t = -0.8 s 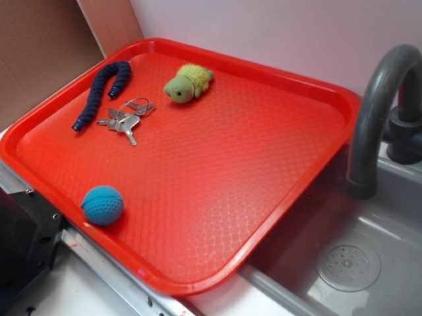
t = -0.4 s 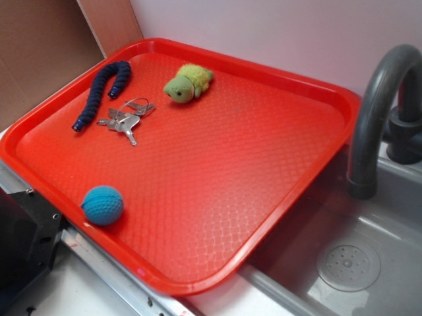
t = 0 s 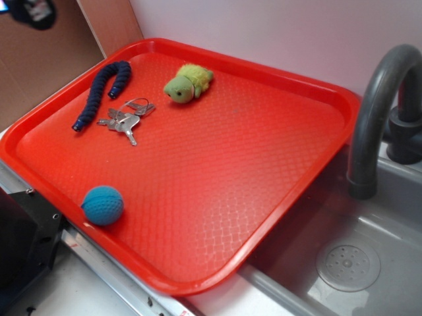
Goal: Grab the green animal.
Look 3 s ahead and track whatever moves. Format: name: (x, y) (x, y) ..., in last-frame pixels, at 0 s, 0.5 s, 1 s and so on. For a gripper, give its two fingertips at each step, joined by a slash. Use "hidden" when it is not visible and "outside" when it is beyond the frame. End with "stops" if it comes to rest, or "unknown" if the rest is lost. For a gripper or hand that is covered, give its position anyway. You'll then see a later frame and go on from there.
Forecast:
robot's right gripper: (7, 13)/(40, 25) (84, 12)/(120, 25) (125, 40)/(158, 52) (143, 64)/(175, 72) (166, 74)/(197, 80) (182, 87)/(208, 91) (189, 92)/(208, 98)

